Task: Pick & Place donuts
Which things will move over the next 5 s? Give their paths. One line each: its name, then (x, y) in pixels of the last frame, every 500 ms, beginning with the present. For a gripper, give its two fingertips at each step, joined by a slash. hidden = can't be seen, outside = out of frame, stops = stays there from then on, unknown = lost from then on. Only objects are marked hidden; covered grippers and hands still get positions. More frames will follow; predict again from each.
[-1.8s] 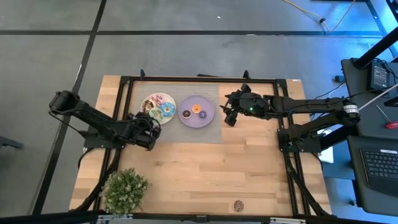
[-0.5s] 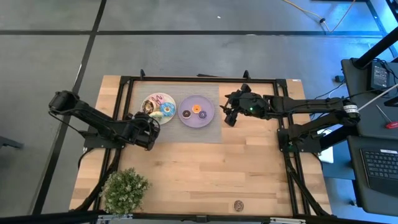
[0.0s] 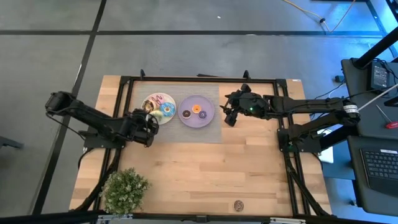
robot's left gripper: (147, 114)/(153, 116) (144, 110)/(150, 111) (145, 103)/(151, 105) (166, 109)/(170, 114) (181, 137)/(182, 143) (181, 151)/(181, 158) (181, 151)/(181, 158) (181, 150)/(181, 157) (181, 149)/(182, 156) (182, 148)/(182, 155) (174, 135)/(175, 142)
robot's right gripper: (220, 106)/(225, 97) (220, 106)/(225, 97) (221, 108)/(226, 99) (226, 144)/(225, 133) (225, 170)/(225, 159) (238, 202)/(238, 192) (239, 206)/(239, 198) (240, 204)/(240, 199) (239, 202)/(239, 199) (214, 164)/(215, 162) (207, 120)/(207, 117)

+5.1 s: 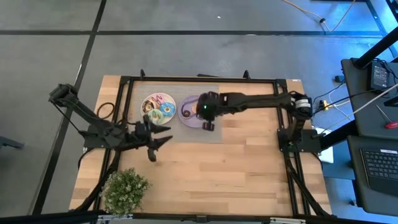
robot's left gripper: (172, 130)/(173, 137) (165, 118)/(169, 125) (164, 116)/(168, 122) (164, 116)/(168, 122) (164, 116)/(168, 122) (164, 116)/(168, 122) (179, 118)/(182, 124) (187, 117)/(190, 122) (190, 116)/(194, 121) (190, 112)/(193, 116) (179, 108)/(182, 114)
robot's right gripper: (203, 116)/(204, 114) (198, 115)/(198, 113) (198, 116)/(198, 114) (196, 116)/(196, 114) (195, 119)/(196, 115) (196, 120)/(197, 114) (195, 121)/(197, 113) (195, 121)/(197, 113) (195, 121)/(197, 113) (195, 118)/(198, 111) (214, 119)/(216, 110)

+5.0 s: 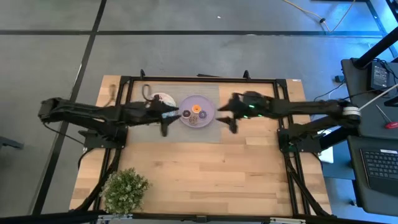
robot's left gripper: (179, 108)/(182, 114) (162, 119)/(161, 125) (152, 116)/(152, 122) (155, 117)/(155, 123) (157, 120)/(157, 125) stops
robot's right gripper: (214, 119)/(216, 110) (246, 137)/(242, 128) (252, 139)/(247, 130) (253, 139)/(247, 130) (250, 138)/(246, 129) (249, 136)/(246, 127) (253, 129)/(251, 120) (250, 129)/(250, 120) (250, 133)/(249, 124) stops

